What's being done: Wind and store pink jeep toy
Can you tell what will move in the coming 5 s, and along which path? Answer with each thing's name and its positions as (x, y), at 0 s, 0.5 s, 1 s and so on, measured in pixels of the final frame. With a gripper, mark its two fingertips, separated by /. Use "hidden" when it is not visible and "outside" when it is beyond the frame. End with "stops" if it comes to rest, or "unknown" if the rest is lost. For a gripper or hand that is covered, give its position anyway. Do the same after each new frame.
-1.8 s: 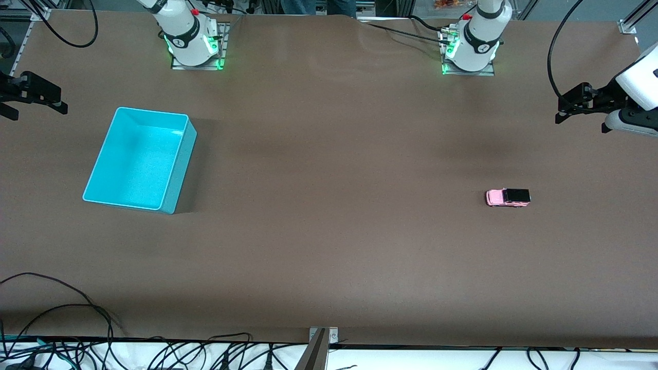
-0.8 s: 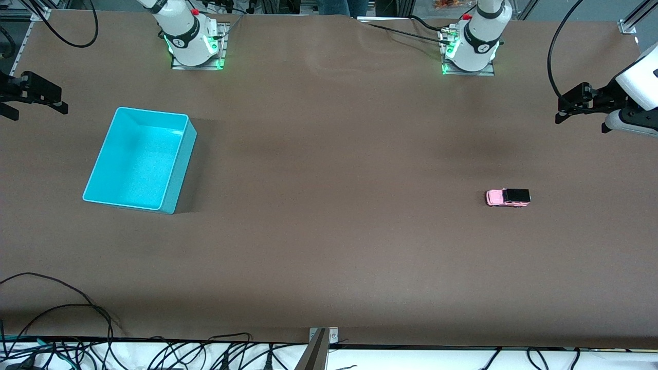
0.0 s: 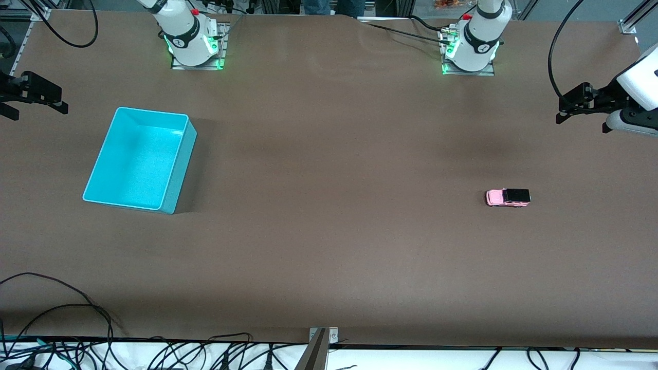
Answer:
robot's left gripper: (560, 119)/(602, 128) (558, 120)/(601, 129) (557, 126)/(598, 134) (559, 131)/(596, 146) (569, 146)/(597, 173) (555, 169)/(570, 200) (534, 180)/(539, 208) (521, 182)/(523, 208) (515, 184)/(517, 209) (514, 191)/(515, 205) (514, 191)/(515, 205)

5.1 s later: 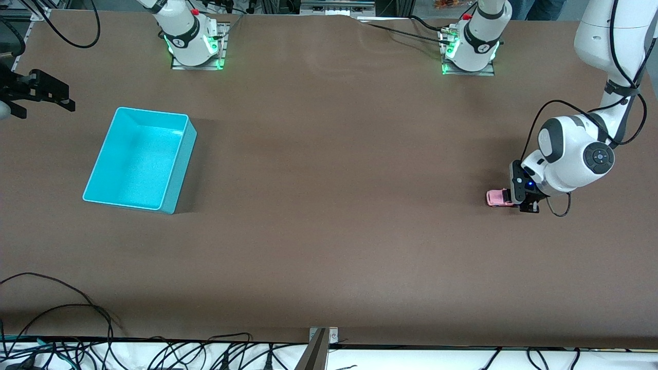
pink toy jeep: (508, 197) (526, 196) (555, 194) (571, 193) (583, 193) (589, 192) (590, 192) (573, 192) (516, 190) (426, 187) (314, 181)
robot's left gripper: (514, 191)/(515, 205) (536, 189)/(538, 203) (565, 188)/(568, 202) (581, 188)/(583, 202) (591, 187)/(593, 201) (596, 187)/(598, 201) (598, 181)/(600, 204) (620, 182)/(622, 210) (619, 179)/(626, 208) (602, 175)/(612, 206) (581, 165)/(596, 197)

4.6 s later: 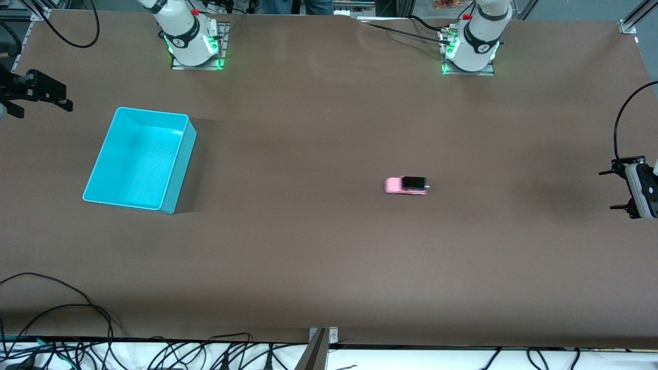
pink toy jeep: (407, 186) (290, 179) (220, 176) (203, 175) stops
robot's left gripper: (598, 174)/(608, 205) (579, 162)/(594, 193) (559, 150)/(586, 177) (553, 147)/(587, 168) (542, 138)/(582, 152) (551, 130)/(593, 140) (556, 122)/(598, 132) stops
robot's right gripper: (25, 114)/(69, 107) (25, 114)/(69, 107) (25, 114)/(69, 107) (25, 114)/(69, 107) (53, 121)/(96, 111) (95, 135)/(136, 126) (113, 144)/(152, 134) (119, 152)/(157, 143) (123, 157)/(161, 149) (155, 160)/(189, 155) (172, 166)/(202, 160)

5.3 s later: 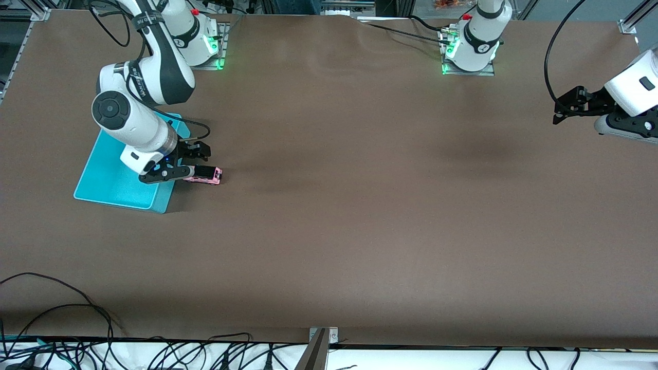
robot's right gripper: (177, 164)/(206, 159) (181, 165)/(209, 160) (188, 171)/(215, 172) (192, 164)/(215, 174) (196, 157)/(214, 174) (196, 159)/(212, 177) (196, 162)/(206, 184) (198, 164)/(204, 187) (200, 166)/(205, 189) (202, 168)/(206, 188) (203, 173)/(206, 186)

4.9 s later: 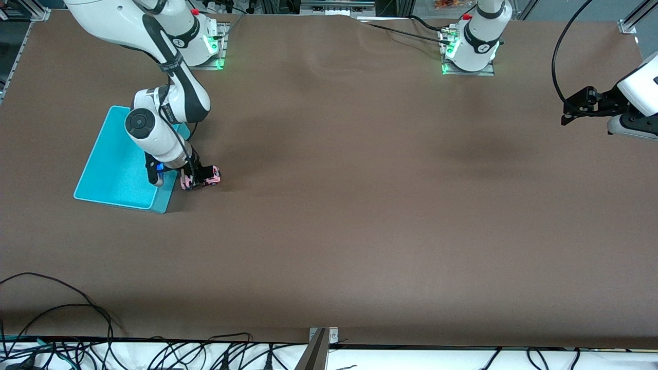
pink toy jeep: (200, 178) (199, 180) (194, 180) (189, 176) (180, 171) (156, 162) (135, 154) (127, 146) (136, 144) stops
robot's right gripper: (203, 173)/(206, 186) (202, 176)/(204, 189) (197, 175)/(199, 188) (193, 172)/(195, 185) (181, 164)/(186, 178) (151, 154)/(161, 165) (127, 148)/(140, 156) (123, 141)/(135, 147) (133, 140)/(146, 145) stops

